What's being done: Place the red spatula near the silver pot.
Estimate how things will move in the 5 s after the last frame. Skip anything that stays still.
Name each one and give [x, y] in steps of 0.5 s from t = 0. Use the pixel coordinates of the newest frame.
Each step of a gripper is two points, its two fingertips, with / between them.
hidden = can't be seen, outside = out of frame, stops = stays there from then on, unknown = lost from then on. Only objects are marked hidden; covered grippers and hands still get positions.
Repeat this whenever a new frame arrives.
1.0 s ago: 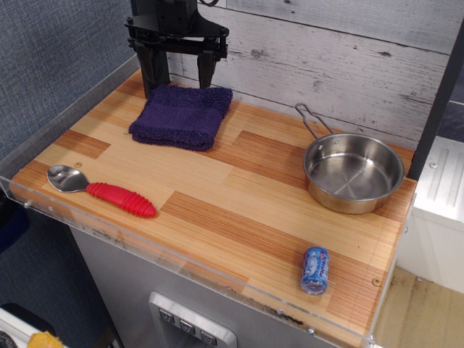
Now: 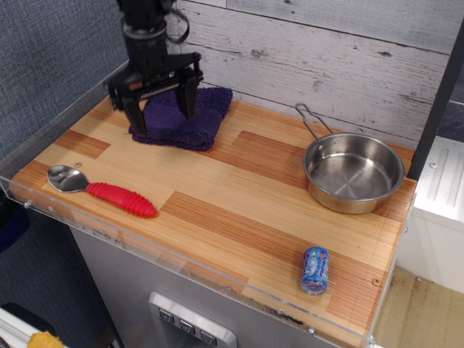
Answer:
red-handled spoon: [102, 191] [102, 191] [102, 191] [108, 188] [114, 183] [105, 194] [108, 163] [124, 133] [160, 126] [202, 137] [239, 136]
black robot gripper: [141, 137]/[189, 118] [124, 174]/[169, 153] [105, 204]/[152, 186] [102, 199]/[143, 185] [103, 194]/[128, 184] [94, 205]/[119, 196] [96, 174]/[120, 165] [110, 143]/[137, 136] [144, 133]/[175, 131] [190, 145]/[216, 147] [228, 136]/[251, 141]

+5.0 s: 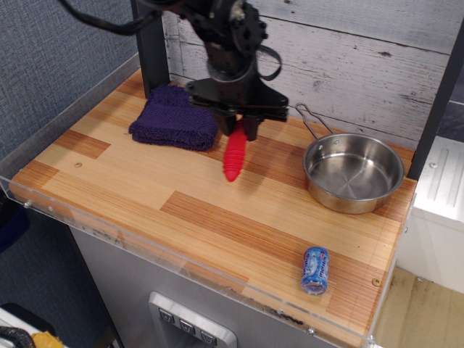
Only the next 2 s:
red-handled spoon: [239, 136] [256, 152] [266, 154] stops
black robot gripper: [228, 136]/[251, 141] [246, 151]/[268, 156] [257, 154]/[278, 159] [249, 151]/[284, 155] [241, 139]/[290, 143]

